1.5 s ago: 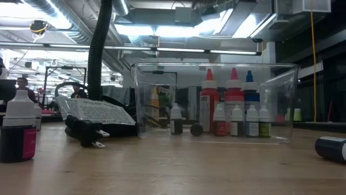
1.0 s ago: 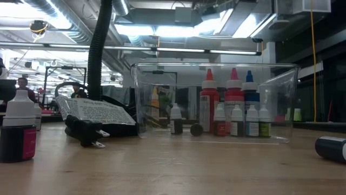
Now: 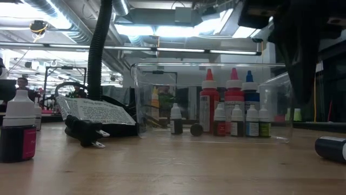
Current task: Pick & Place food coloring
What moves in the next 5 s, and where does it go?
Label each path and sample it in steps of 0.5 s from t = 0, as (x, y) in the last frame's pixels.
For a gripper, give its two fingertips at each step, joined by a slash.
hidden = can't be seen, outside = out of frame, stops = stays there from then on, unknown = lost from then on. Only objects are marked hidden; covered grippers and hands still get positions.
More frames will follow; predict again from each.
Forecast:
small dark dropper bottle with red label: (339, 150) (339, 150) (339, 150) (339, 150) (339, 150) (344, 150) (304, 107) hidden hidden hidden hidden
robot's right gripper: outside/(307, 112) outside/(296, 131) outside/(298, 150) outside/(331, 159) outside/(338, 176) outside (320, 138)/(300, 133) outside outside outside outside

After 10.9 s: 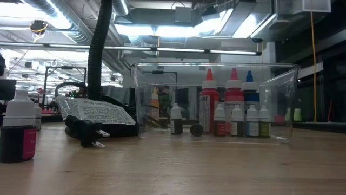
small dark dropper bottle with red label: hidden (165, 103) (173, 116) (182, 129) stops
robot's left gripper: outside outside outside outside outside outside (126, 24)/(134, 19) (134, 51)/(139, 45) (129, 58)/(136, 52) stops
robot's right gripper: outside outside outside outside outside outside outside outside (171, 47)/(175, 51) (162, 73)/(162, 77) (157, 89)/(157, 91)

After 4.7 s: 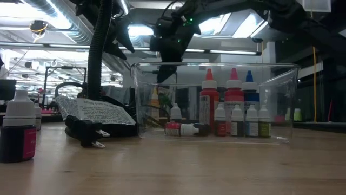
large yellow food coloring bottle: (155, 107) (155, 107) (155, 107) (155, 107) (166, 79) (177, 42) (178, 37) (181, 68) (184, 78) (186, 81) (189, 84)
robot's right gripper: (159, 79)/(160, 82) (156, 89)/(156, 92) (152, 97)/(152, 98) (154, 99)/(154, 100) (161, 76)/(162, 78) (179, 28)/(179, 33) (177, 16)/(177, 22) (179, 57)/(179, 61) (173, 58)/(174, 62) (177, 57)/(180, 61) (185, 69)/(189, 73)

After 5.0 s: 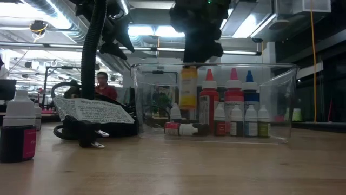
large yellow food coloring bottle: (189, 84) (189, 95) (192, 103) stops
robot's left gripper: (127, 59)/(134, 51) (127, 58)/(134, 51) (128, 58)/(135, 51) (127, 52)/(134, 44) (119, 35)/(127, 28) (100, 26)/(112, 17) (99, 2)/outside outside outside outside outside
robot's right gripper: (185, 69)/(189, 73) (185, 78)/(189, 81) (190, 92)/(193, 94) (184, 81)/(195, 90) (180, 59)/(190, 70) (172, 12)/(178, 33) outside/(186, 15) outside/(190, 9) outside/(191, 11) outside/(191, 10) outside/(203, 15)

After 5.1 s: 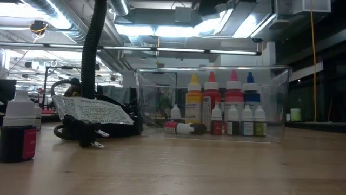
robot's right gripper: outside/(202, 14) outside/(201, 12) outside/(204, 13) outside/(204, 13) outside/(200, 15) outside/(199, 16) outside/(200, 17) outside/(194, 14) outside/(186, 9) outside/(183, 6) outside/(177, 0)

